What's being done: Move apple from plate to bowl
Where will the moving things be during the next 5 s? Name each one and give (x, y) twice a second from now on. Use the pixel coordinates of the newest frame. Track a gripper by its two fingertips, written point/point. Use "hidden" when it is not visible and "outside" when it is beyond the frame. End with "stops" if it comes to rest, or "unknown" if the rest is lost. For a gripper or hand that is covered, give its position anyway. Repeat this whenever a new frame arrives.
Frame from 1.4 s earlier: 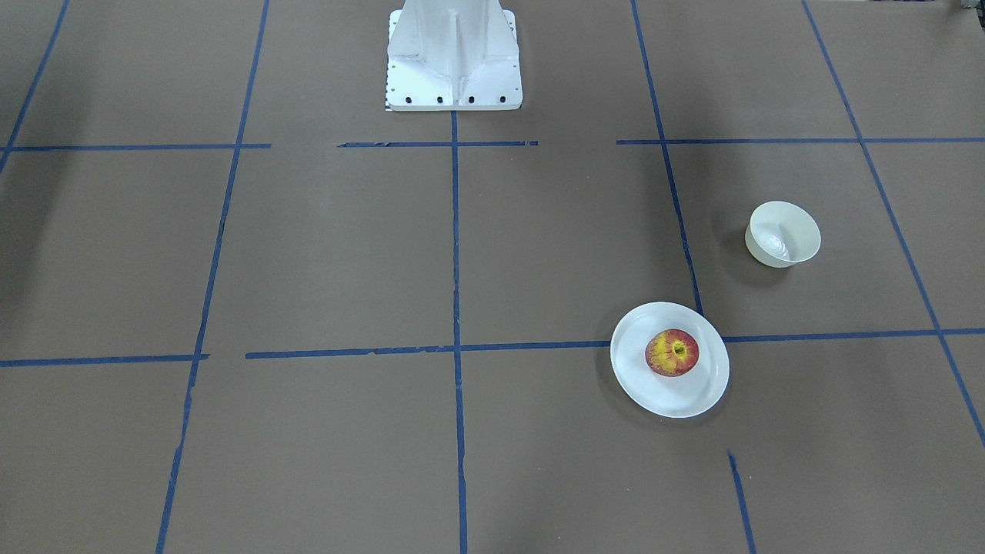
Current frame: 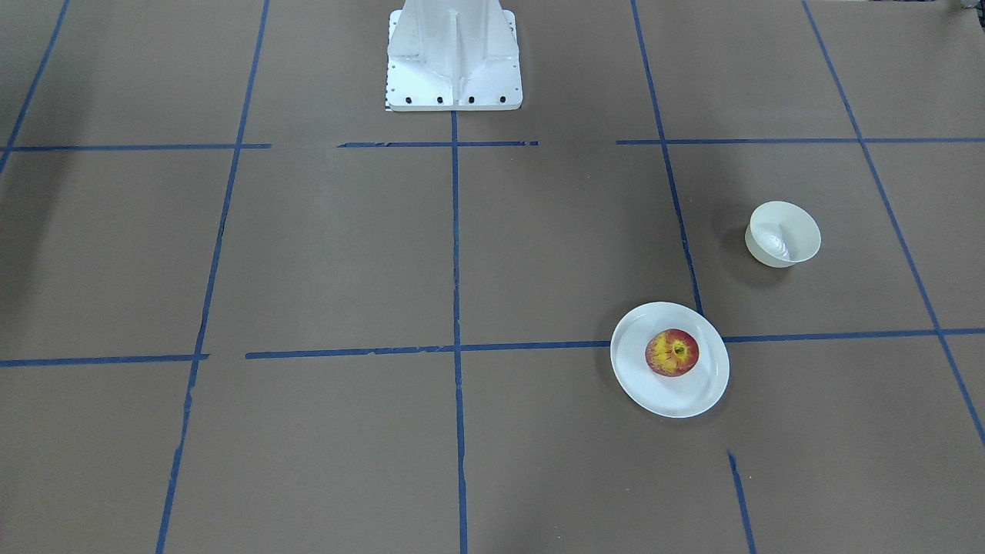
red-yellow apple: (671, 352) (671, 352) (671, 352) (671, 352) (671, 352) (671, 352) (671, 352) (671, 352) (672, 352) (695, 345) (717, 338)
robot's left gripper: outside (912, 305)/(843, 299) (770, 328)/(708, 332) (709, 344)/(653, 353) (695, 344)/(641, 353) (698, 343)/(644, 353) (701, 350)/(647, 359) (701, 351)/(649, 359) (699, 349)/(646, 357) (693, 347)/(642, 354) (696, 348)/(656, 354)

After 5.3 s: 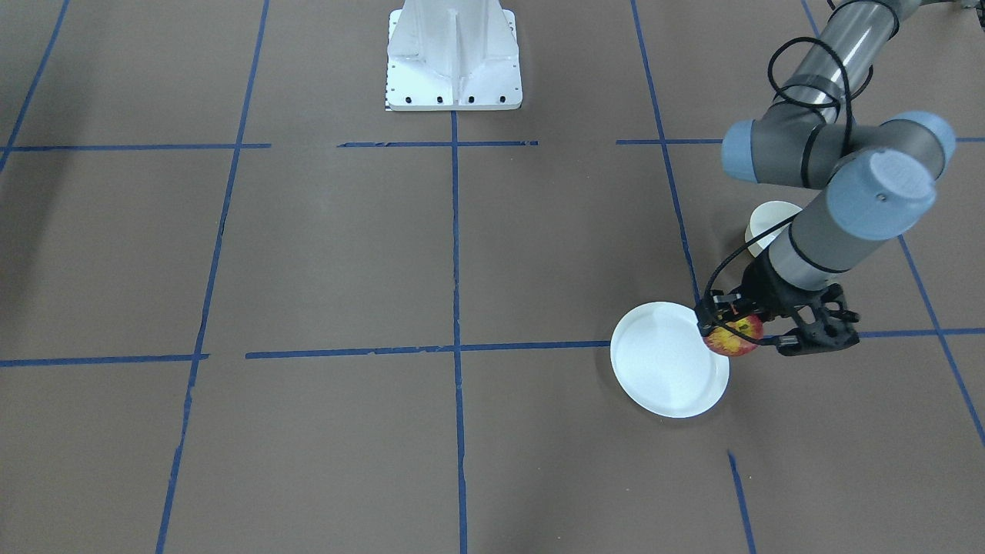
red-yellow apple: (733, 334) (799, 280) (866, 226) (834, 221) (803, 223) (791, 228) (785, 233) stops
robot's left gripper: (744, 327)/(701, 331) (858, 259)/(809, 257) (896, 214)/(851, 215) (848, 223)/(810, 226) (809, 221)/(773, 225) (806, 224)/(770, 229) (812, 222)/(767, 228) (832, 219)/(782, 219) (981, 218)/(916, 212) outside outside

